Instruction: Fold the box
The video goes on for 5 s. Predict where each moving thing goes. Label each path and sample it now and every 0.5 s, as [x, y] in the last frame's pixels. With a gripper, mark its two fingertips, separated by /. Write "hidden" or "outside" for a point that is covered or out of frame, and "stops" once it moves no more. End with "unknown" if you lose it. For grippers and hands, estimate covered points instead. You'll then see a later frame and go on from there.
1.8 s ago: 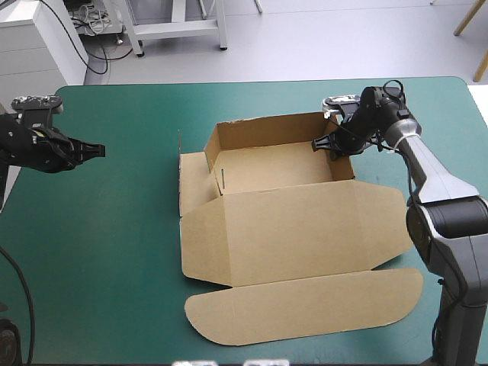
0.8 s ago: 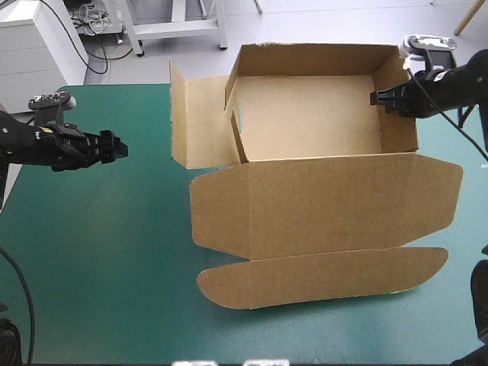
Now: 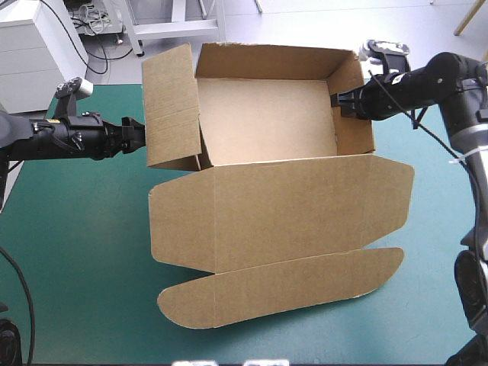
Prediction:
brown cardboard box: [274, 183] [241, 204] [233, 211] [231, 216] [224, 222] [219, 227] [226, 232] [226, 237] [243, 244] [264, 252] [269, 257]
left gripper: [158, 138]/[155, 132] [161, 141]/[159, 135] [161, 142]/[159, 136] [161, 142]/[159, 136] [160, 148]/[158, 141] [158, 157]/[153, 150] [153, 177]/[130, 175] [152, 185]/[129, 185] [167, 177]/[156, 178] [195, 180]/[187, 180] [207, 186]/[195, 184]
right gripper: [342, 114]/[348, 114] [297, 123]/[303, 122] [286, 128]/[292, 127] [282, 133]/[288, 132] [272, 137]/[278, 136] [264, 142]/[270, 140] [266, 146]/[272, 145] [270, 152]/[276, 151] [293, 160]/[299, 159] [320, 173]/[326, 172] [323, 182]/[335, 180]

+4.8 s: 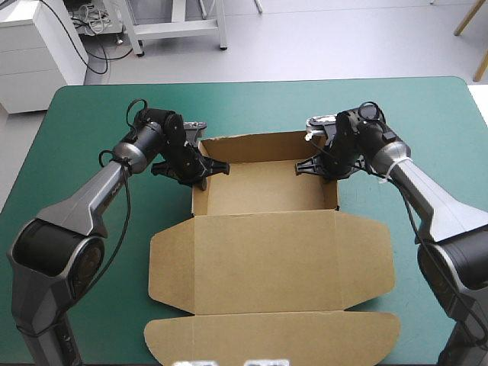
brown cardboard box: [271, 257] [266, 258] [264, 259] [264, 259] [264, 259] [264, 259] [264, 259] [265, 259] [330, 223] [413, 218] [425, 221]
left gripper: [205, 188]/[198, 188] [212, 180]/[189, 178] [215, 146]/[187, 143] [184, 105]/[157, 99] [146, 127]/[134, 106] [139, 192]/[129, 165] [135, 260]/[125, 227] [131, 324]/[122, 284] stops
right gripper: [326, 181]/[332, 180] [319, 185]/[340, 180] [314, 155]/[342, 150] [323, 140]/[351, 135] [324, 160]/[351, 155] [324, 168]/[345, 164] [323, 175]/[338, 172] [323, 182]/[331, 180] [393, 151]/[399, 150] [486, 166]/[486, 168] outside

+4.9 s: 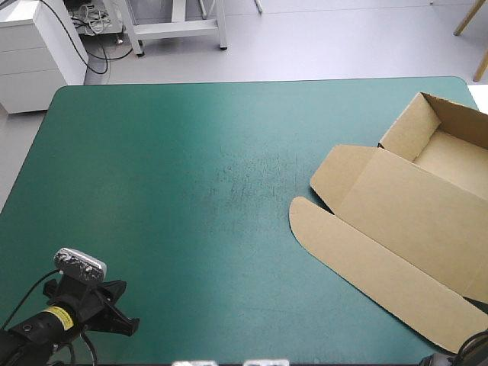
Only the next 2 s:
right gripper: outside outside [460, 197]/[475, 200] [418, 279]/[445, 265] [406, 323]/[429, 303]

